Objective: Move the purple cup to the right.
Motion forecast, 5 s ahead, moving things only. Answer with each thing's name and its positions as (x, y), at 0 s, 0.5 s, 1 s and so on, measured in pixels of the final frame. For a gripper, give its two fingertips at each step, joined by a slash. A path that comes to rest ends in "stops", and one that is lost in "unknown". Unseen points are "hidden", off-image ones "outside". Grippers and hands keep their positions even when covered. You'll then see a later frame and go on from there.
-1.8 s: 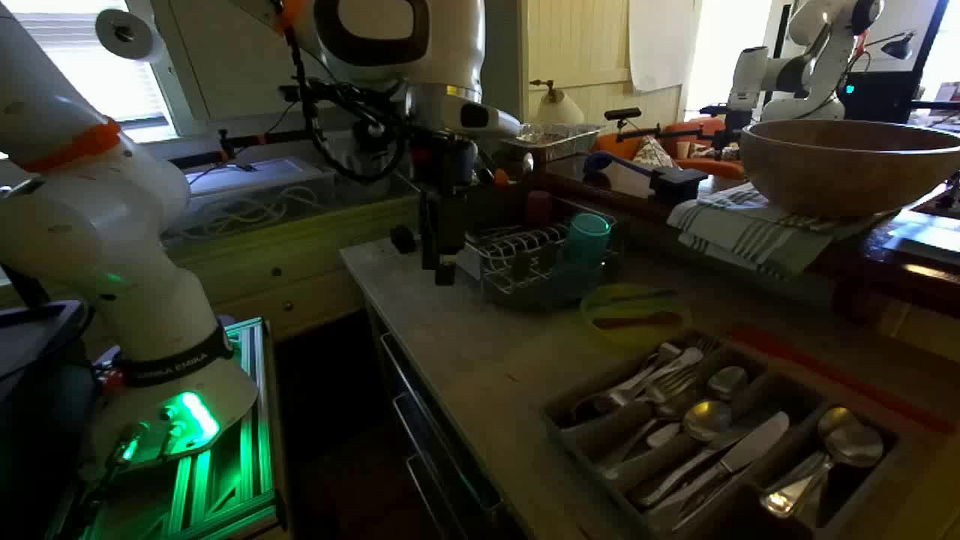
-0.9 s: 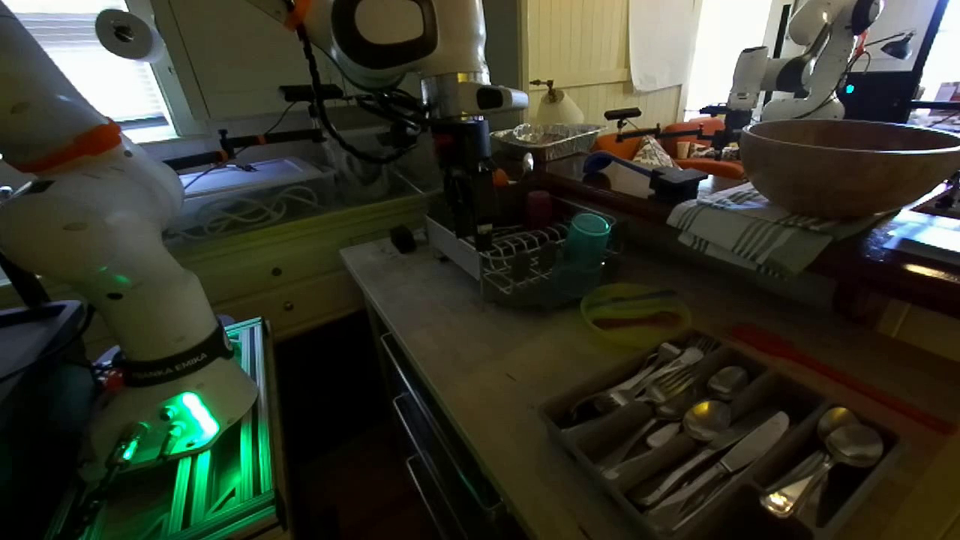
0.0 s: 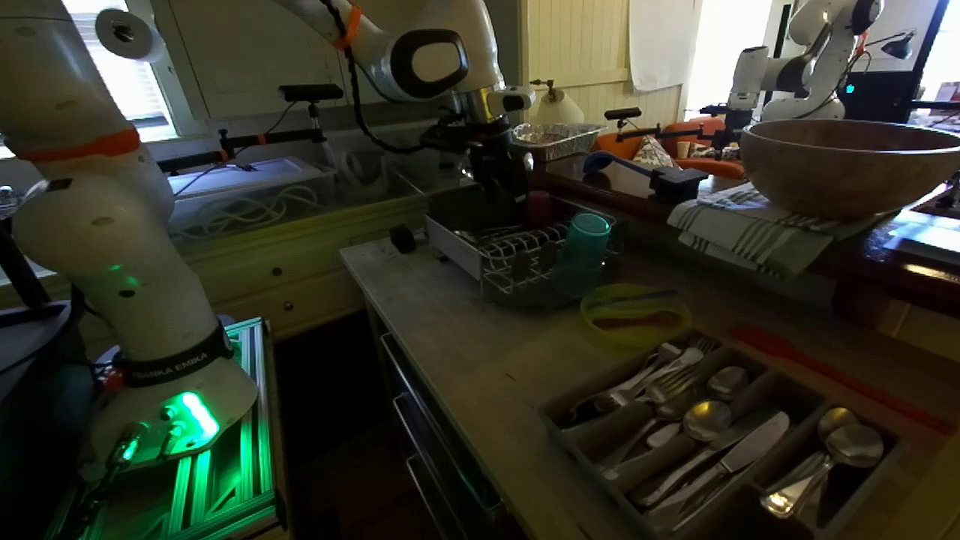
gripper: (520, 213)/(495, 204) (521, 213)/(496, 204) (523, 207)/(505, 191) (539, 204)/(526, 186) (549, 199)/(539, 179) (551, 201)/(542, 181) (550, 205)/(541, 185) (549, 204)/(543, 190) (546, 207)/(537, 188) stops

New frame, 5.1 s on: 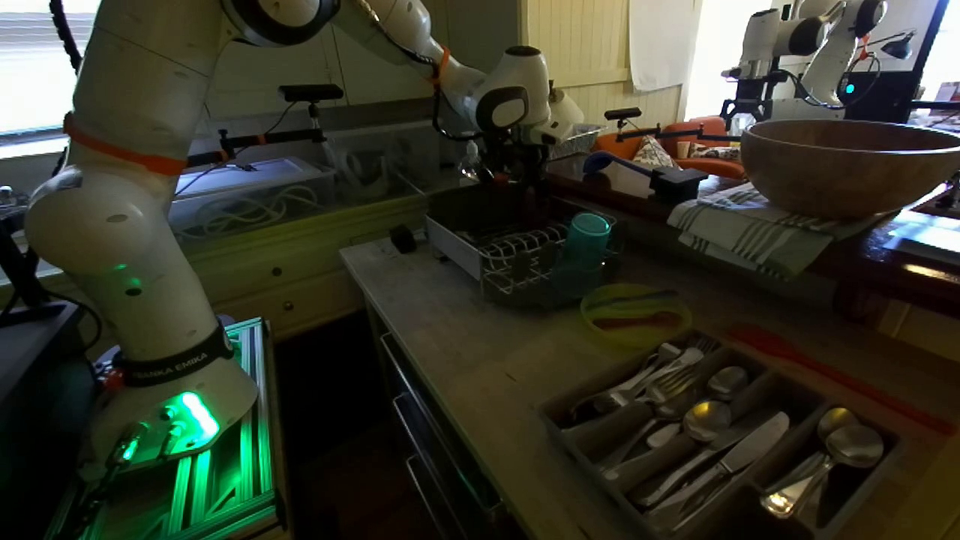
purple cup: (531, 206) (529, 193) (527, 180) (525, 169) (517, 185) (502, 208) (498, 224) (504, 226) (511, 240) (518, 255) (519, 266)
gripper: (542, 205)/(535, 191) (551, 180)/(538, 166) (550, 164)/(532, 151) (540, 163)/(519, 149) (532, 178)/(509, 164) (516, 201)/(494, 185) (510, 217)/(490, 199) (515, 223)/(499, 200) (521, 238)/(509, 214) (522, 254)/(511, 229) (516, 272)/(507, 246)

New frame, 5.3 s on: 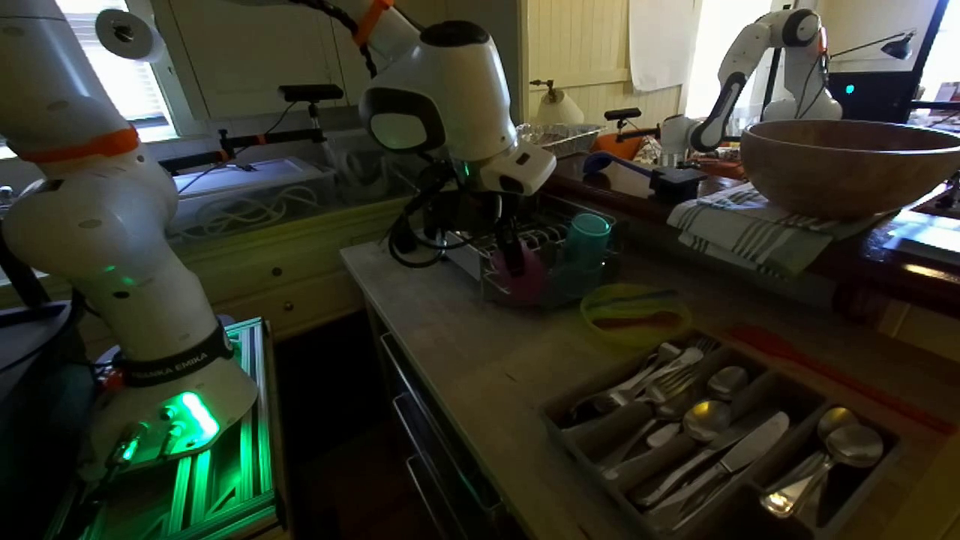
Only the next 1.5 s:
gripper: (517, 275)/(509, 247) (540, 261)/(527, 228) (547, 239)/(532, 209) (543, 219)/(524, 194)

